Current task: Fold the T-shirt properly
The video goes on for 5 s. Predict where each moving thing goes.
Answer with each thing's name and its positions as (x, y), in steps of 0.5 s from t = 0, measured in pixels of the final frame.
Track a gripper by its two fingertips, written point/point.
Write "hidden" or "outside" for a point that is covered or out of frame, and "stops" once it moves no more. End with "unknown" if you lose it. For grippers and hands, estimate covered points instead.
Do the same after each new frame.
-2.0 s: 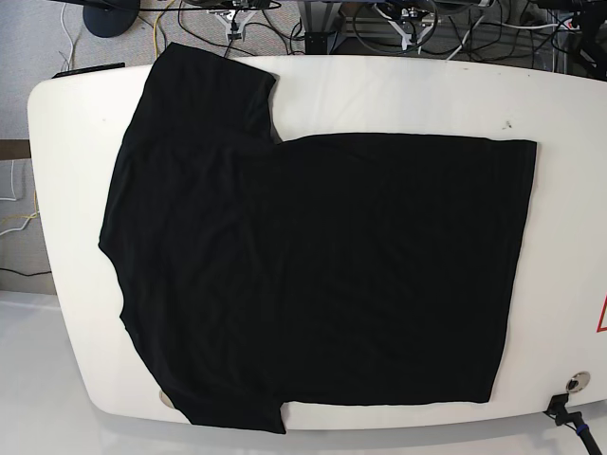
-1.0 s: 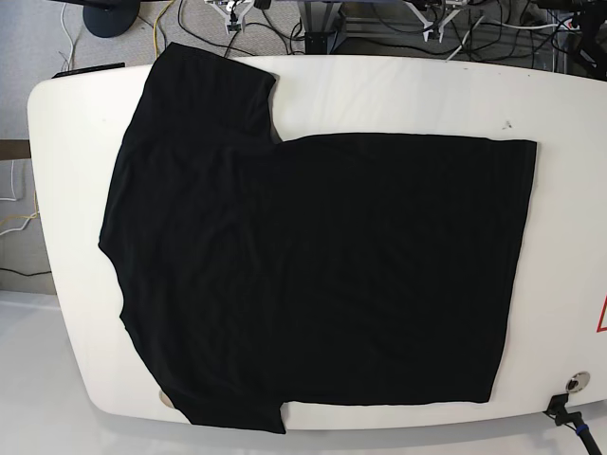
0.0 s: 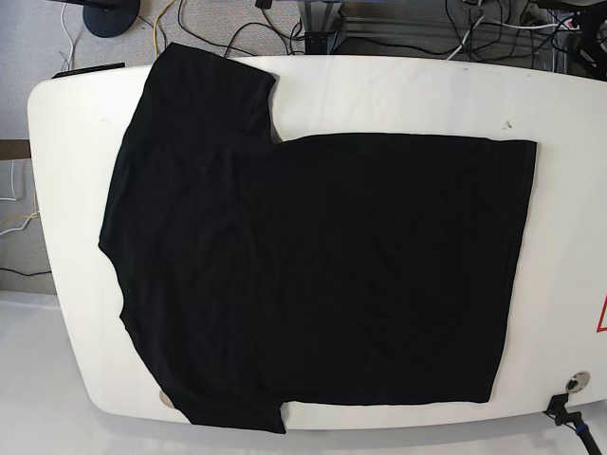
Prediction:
robot's left gripper: outside outside (497, 38)/(497, 38) (484, 63)/(484, 63) (485, 79)/(473, 73) (499, 93)/(485, 86) (531, 156)/(515, 149) (547, 162)/(530, 155) (570, 186)/(550, 181) (569, 185)/(550, 183) (542, 171)/(540, 171)
robot's right gripper: outside outside (105, 13)/(103, 13) (69, 88)/(69, 88) (91, 124)/(74, 124) (110, 143)/(97, 143) (120, 137)/(106, 137) (147, 139)/(135, 140) (147, 143)/(135, 145) (149, 147)/(137, 149) (149, 148)/(137, 150)

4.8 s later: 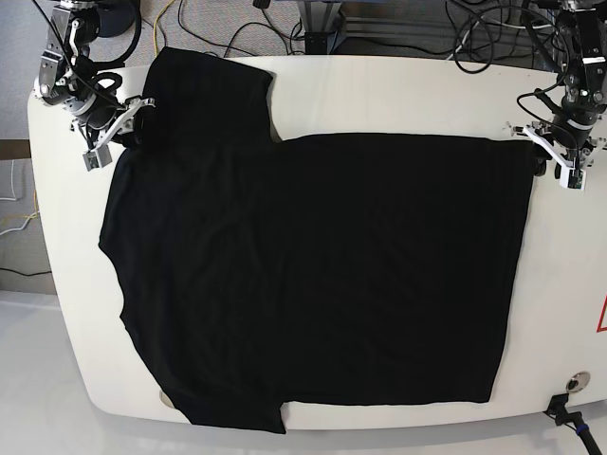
black T-shirt: (303, 252) (303, 253) (303, 253) (303, 253) (303, 253) (303, 253) (303, 253) (304, 251) (304, 240) (306, 221) (318, 191)
robot's left gripper: (554, 183)/(538, 181) (545, 172)/(527, 169) (533, 171)/(515, 169) (536, 171)/(519, 169) (551, 177)/(535, 175) (545, 171)/(529, 171) (532, 161)/(527, 161) (523, 162)/(523, 162) (536, 146)/(536, 146) (539, 123)/(539, 123) (565, 86)/(564, 86)
robot's right gripper: (149, 148)/(137, 150) (156, 140)/(145, 143) (157, 140)/(145, 143) (158, 140)/(147, 143) (158, 141)/(147, 143) (158, 143)/(147, 146) (159, 143)/(147, 146) (158, 139)/(157, 140) (141, 98)/(140, 99) (136, 91)/(135, 91) (131, 50)/(131, 50)

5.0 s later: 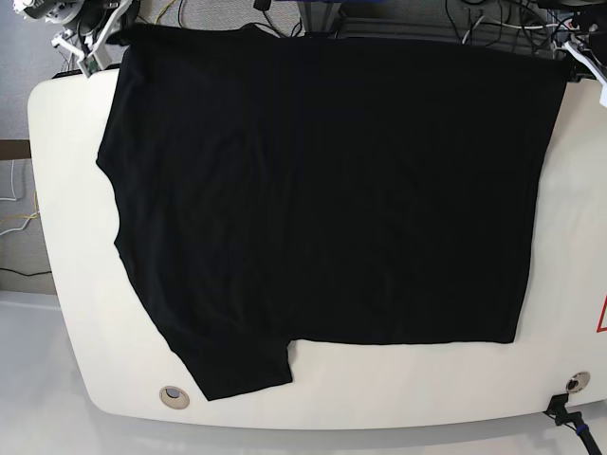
black T-shirt: (318, 191) (316, 210) (314, 228) (313, 237) stops
robot's left gripper: (565, 86)/(564, 86) (567, 115)/(567, 115) (574, 175)/(573, 175) (557, 197)/(557, 197) (555, 193)/(554, 193) (560, 187)/(546, 187) (562, 185)/(547, 186) (555, 171)/(542, 170) (551, 171)/(537, 171) (553, 163)/(538, 164) (551, 155)/(536, 155)
robot's right gripper: (131, 50)/(131, 50) (131, 81)/(130, 82) (120, 168)/(119, 168) (122, 191)/(121, 191) (119, 199)/(118, 200) (120, 202)/(118, 203) (122, 200)/(106, 202) (122, 184)/(119, 184) (141, 172)/(127, 174) (129, 166)/(115, 169) (95, 142)/(81, 143)

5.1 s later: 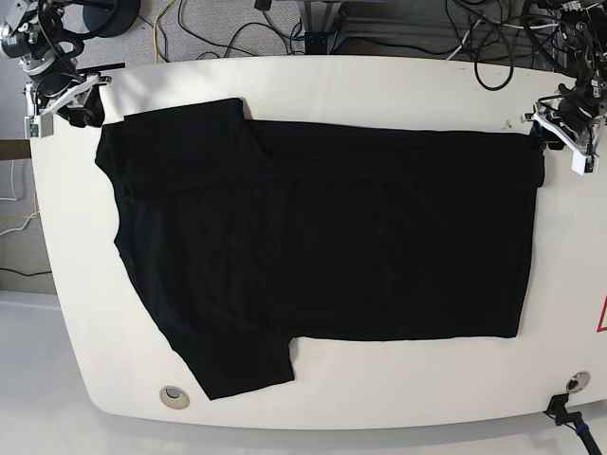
black T-shirt: (312, 237) (312, 237) (312, 237) (312, 237) (312, 237) (312, 237) (312, 237) (312, 237) (312, 237) (309, 239) (297, 240)
robot's left gripper: (551, 155)/(536, 154) (545, 151)/(530, 151) (542, 149)/(527, 150) (549, 147)/(535, 149) (548, 147)/(534, 149) (548, 145)/(534, 148) (548, 145)/(534, 148) (549, 139)/(534, 142) (550, 141)/(536, 144) (548, 143)/(533, 146) (546, 144)/(532, 147)
robot's right gripper: (97, 133)/(84, 133) (96, 113)/(84, 112) (101, 99)/(90, 97) (98, 109)/(88, 106) (118, 133)/(107, 130) (119, 140)/(109, 136) (122, 137)/(114, 132) (133, 131)/(132, 131) (133, 135)/(133, 135) (115, 148)/(114, 147) (95, 170)/(95, 170)

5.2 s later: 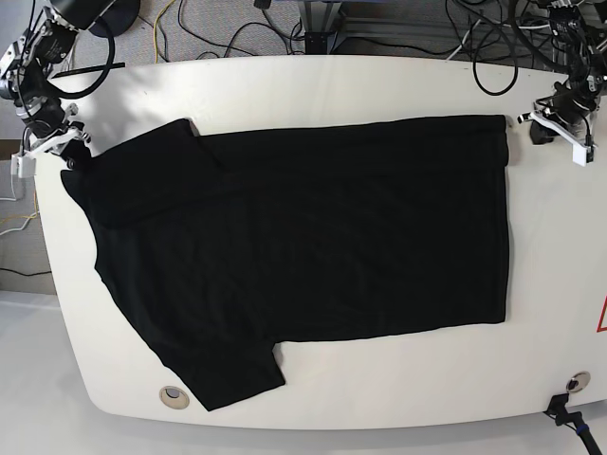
robot's left gripper: (542, 144)/(532, 146) (537, 138)/(522, 141) (537, 140)/(521, 142) (530, 143)/(513, 145) (527, 166)/(507, 163) (519, 154)/(479, 145) (509, 144)/(470, 135) (500, 139)/(485, 136) (492, 138)/(490, 137) stops
robot's right gripper: (84, 179)/(84, 179) (130, 171)/(129, 171) (126, 183)/(125, 183) (124, 186)/(123, 186) (124, 186)/(123, 186) (125, 186)/(124, 186) (126, 185)/(125, 185) (126, 185)/(125, 185) (120, 186)/(109, 185) (84, 199)/(52, 192) (83, 188)/(55, 178)

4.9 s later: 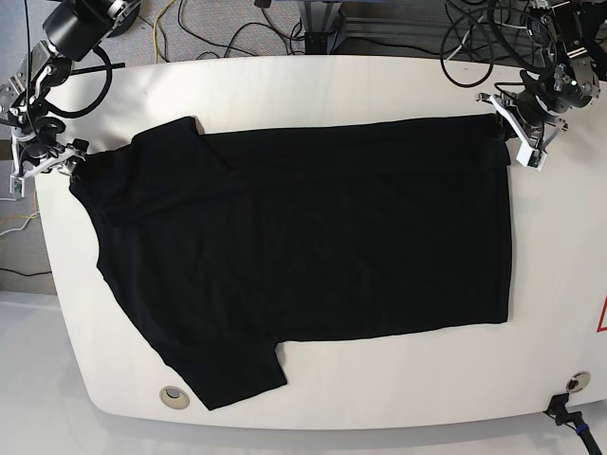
black T-shirt: (295, 240) (295, 240) (298, 239) (297, 225) (293, 200) (291, 179) stops
robot's left gripper: (495, 139)/(493, 139) (495, 140)/(493, 139) (499, 139)/(497, 139) (511, 130)/(509, 130) (506, 94)/(504, 94) (529, 97)/(494, 82) (549, 207)/(511, 192) (534, 285)/(500, 279) (539, 270)/(509, 268) (539, 270)/(509, 268) (527, 266)/(497, 264)
robot's right gripper: (78, 189)/(50, 179) (90, 186)/(65, 176) (82, 179)/(80, 178) (93, 144)/(91, 144) (81, 94)/(79, 94) (83, 104)/(63, 100) (87, 190)/(63, 190) (124, 286)/(103, 284) (133, 291)/(113, 285) (157, 288)/(138, 281) (149, 281)/(147, 280)

